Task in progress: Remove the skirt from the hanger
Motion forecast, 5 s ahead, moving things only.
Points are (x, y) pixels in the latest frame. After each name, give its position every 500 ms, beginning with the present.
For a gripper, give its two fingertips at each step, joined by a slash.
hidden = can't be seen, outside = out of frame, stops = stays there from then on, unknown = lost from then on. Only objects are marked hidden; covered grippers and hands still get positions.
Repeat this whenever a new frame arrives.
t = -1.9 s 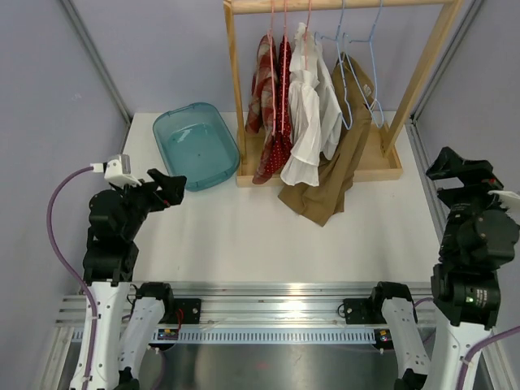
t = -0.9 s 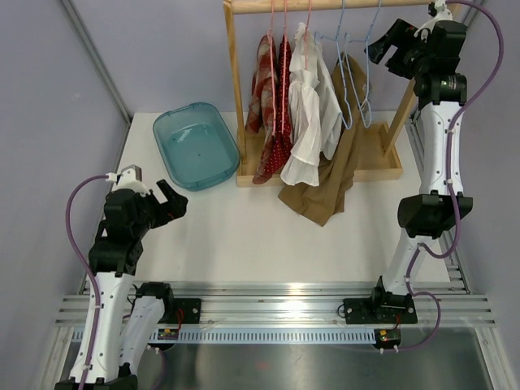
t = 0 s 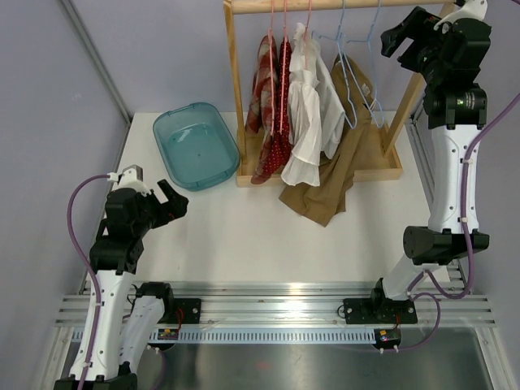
brown pleated skirt: (333, 150) (332, 150) (343, 153) (355, 163) (362, 194) (359, 200) (360, 221) (362, 246) (343, 240) (235, 209) (202, 192)
blue wire hanger: (366, 67) (361, 65) (378, 76) (396, 90) (406, 119) (405, 123) (405, 133) (402, 140) (398, 153) (374, 241) (362, 259)
robot's left gripper: (161, 209)/(186, 199) (161, 209)/(186, 199) (165, 174)/(195, 168) (299, 135)/(326, 158) (365, 174)/(386, 203) (391, 191)/(391, 191) (392, 214)/(392, 215) (394, 251)/(395, 252) (326, 248)/(326, 248) (201, 147)/(202, 147) (170, 76)/(171, 76)
robot's right gripper: (384, 36)/(411, 46) (356, 63)/(356, 63) (365, 58)/(365, 58) (388, 84)/(388, 84) (398, 110)/(398, 110) (396, 114)/(396, 114) (391, 123)/(391, 123) (392, 124)/(392, 124) (385, 139)/(385, 139) (369, 259)/(369, 259) (361, 280)/(361, 280)

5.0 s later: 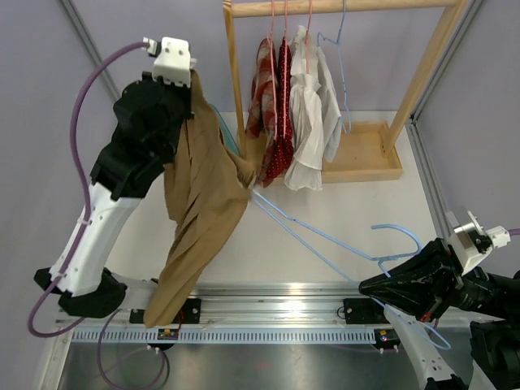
brown pleated skirt: (203, 195) (180, 147) (187, 140) (194, 145) stops
small plain white skirt: (326, 106) (326, 106) (326, 106) (326, 106) (326, 106) (326, 106) (326, 106) (326, 106) (327, 106) (331, 106) (348, 118)
blue wire hanger: (362, 260) (371, 248) (385, 217) (396, 151) (387, 75) (393, 63) (400, 63) (400, 63) (399, 62) (398, 57) (395, 52)
blue wire hanger: (337, 70) (337, 70) (337, 70) (337, 70) (337, 70) (337, 70) (337, 70) (337, 70) (338, 69) (342, 68) (365, 80)
robot's left gripper: (175, 80)/(176, 80) (130, 38)/(131, 38) (177, 69)/(179, 69) (166, 106)/(193, 97) (178, 185)/(209, 182) (175, 212)/(205, 209) (179, 212)/(210, 211) (182, 213)/(213, 213) (183, 213)/(214, 214) (181, 210)/(213, 212) (269, 158)/(299, 178)
robot's right gripper: (362, 282)/(362, 282) (363, 265)/(363, 265) (376, 221)/(376, 221) (392, 153)/(392, 153) (374, 55)/(374, 55) (388, 62)/(388, 62) (388, 64)/(416, 79) (347, 49)/(375, 55) (338, 75)/(339, 75) (345, 64)/(345, 64) (370, 80)/(370, 80)

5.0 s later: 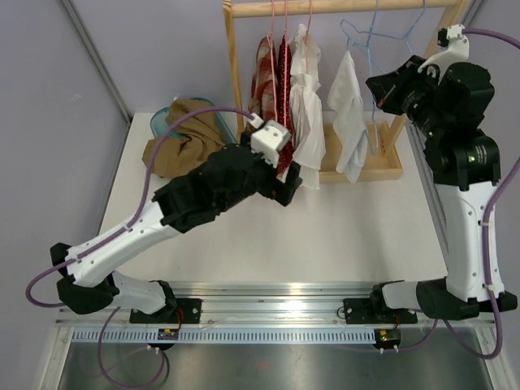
small plain white skirt: (349, 118) (354, 130) (355, 139) (349, 152) (298, 220) (280, 240) (250, 235) (199, 147) (200, 129) stops
blue wire hanger: (366, 80) (383, 96) (385, 104) (385, 108) (387, 96) (376, 77) (373, 60) (361, 56) stops
robot's left gripper: (270, 158)/(299, 178) (341, 177)/(365, 205) (348, 168)/(360, 179) (346, 188)/(346, 188) (295, 269)/(295, 269) (273, 266)/(273, 266) (232, 215)/(232, 215) (187, 99)/(187, 99) (166, 93)/(193, 91) (174, 168)/(204, 164) (182, 219)/(213, 220)
robot's right gripper: (370, 80)/(370, 80) (390, 100)/(390, 100) (393, 112)/(393, 112) (392, 114)/(392, 114) (397, 95)/(397, 95) (391, 69)/(391, 69) (376, 49)/(376, 49) (362, 83)/(386, 95) (367, 103)/(394, 113) (338, 44)/(363, 47) (302, 55)/(324, 60)

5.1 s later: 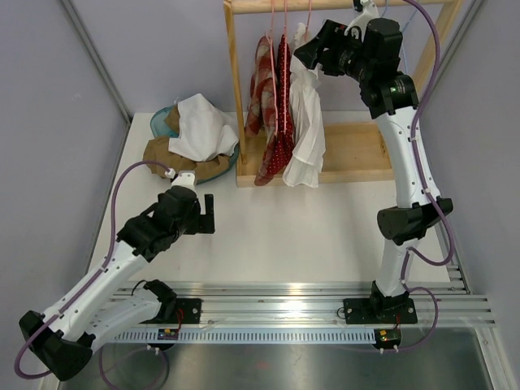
white ruffled skirt: (306, 111) (306, 110) (308, 106) (319, 110) (333, 120) (342, 118) (343, 129) (332, 139) (303, 190) (297, 248) (291, 241)
pink wire hanger: (307, 65) (307, 63) (309, 59) (325, 63) (343, 72) (358, 70) (358, 79) (352, 80) (338, 148) (332, 266) (338, 278)
robot's left gripper: (182, 218)/(212, 219) (184, 218)/(214, 220) (183, 217)/(213, 219) (247, 154)/(278, 167) (335, 177)/(354, 204) (334, 168)/(345, 178) (349, 182)/(349, 182) (321, 211)/(321, 212) (301, 268)/(301, 268) (304, 238)/(304, 238) (265, 202)/(265, 202)
robot's right gripper: (296, 53)/(316, 57) (300, 56)/(306, 58) (306, 50)/(306, 50) (328, 67)/(328, 67) (342, 73)/(342, 73) (358, 76)/(358, 76) (353, 85)/(353, 85) (346, 80)/(346, 80) (350, 78)/(350, 78) (383, 99)/(383, 99) (338, 179)/(362, 185)

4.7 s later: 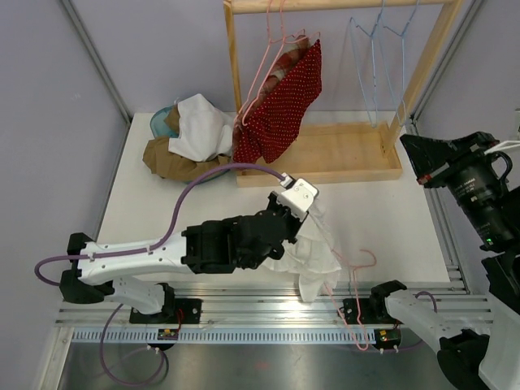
white ruffled skirt: (302, 248) (281, 235) (254, 223) (234, 217) (233, 218) (234, 218) (234, 217) (235, 217) (221, 185) (188, 125) (190, 125)
pink wire hanger: (344, 280) (331, 277) (312, 277) (296, 282) (294, 284) (294, 284) (298, 274) (315, 244) (337, 214) (350, 203) (350, 186)
red polka-dot skirt: (281, 110) (281, 107) (282, 106) (282, 107) (286, 107) (293, 105) (293, 100) (292, 98) (292, 99) stops
robot's left gripper: (304, 205)/(304, 205) (235, 198)/(235, 198) (204, 169)/(204, 169) (186, 158)/(186, 158) (187, 162)/(188, 162) (188, 164)/(188, 164) (187, 165)/(187, 165) (188, 160)/(188, 160) (189, 155)/(189, 155) (147, 17)/(147, 17) (189, 82)/(217, 78)
robot's right gripper: (402, 132)/(402, 132) (330, 211)/(355, 221) (329, 242)/(352, 253) (310, 259)/(332, 267) (301, 275)/(322, 278) (308, 290)/(323, 293) (312, 288)/(312, 288) (328, 253)/(328, 253) (347, 230)/(347, 230) (362, 225)/(362, 225) (360, 213)/(360, 213)

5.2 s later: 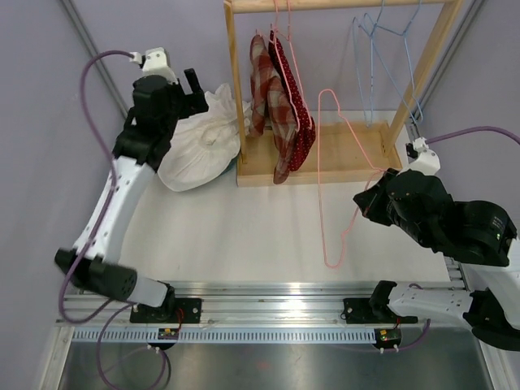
pink wire hanger: (345, 175) (331, 166) (335, 154) (335, 155) (337, 157) (348, 162) (340, 143) (341, 96) (346, 62) (335, 45) (327, 39)
red polka-dot skirt: (294, 104) (281, 110) (285, 107) stops
robot's left gripper: (170, 99)/(202, 92) (272, 138)/(275, 139) (305, 160)/(305, 160) (303, 158)/(306, 160) (309, 158)/(311, 159) (321, 161)/(323, 162) (293, 151)/(322, 166) (240, 161)/(270, 176) (206, 182)/(236, 195) (203, 195)/(233, 208) (207, 200)/(236, 213)
robot's right gripper: (356, 197)/(356, 197) (346, 185)/(346, 185) (351, 178)/(351, 178) (351, 178)/(351, 178) (350, 180)/(350, 180) (341, 183)/(341, 183) (347, 155)/(347, 155) (372, 101)/(372, 101) (366, 66)/(366, 66) (340, 36)/(340, 36) (326, 53)/(326, 53)

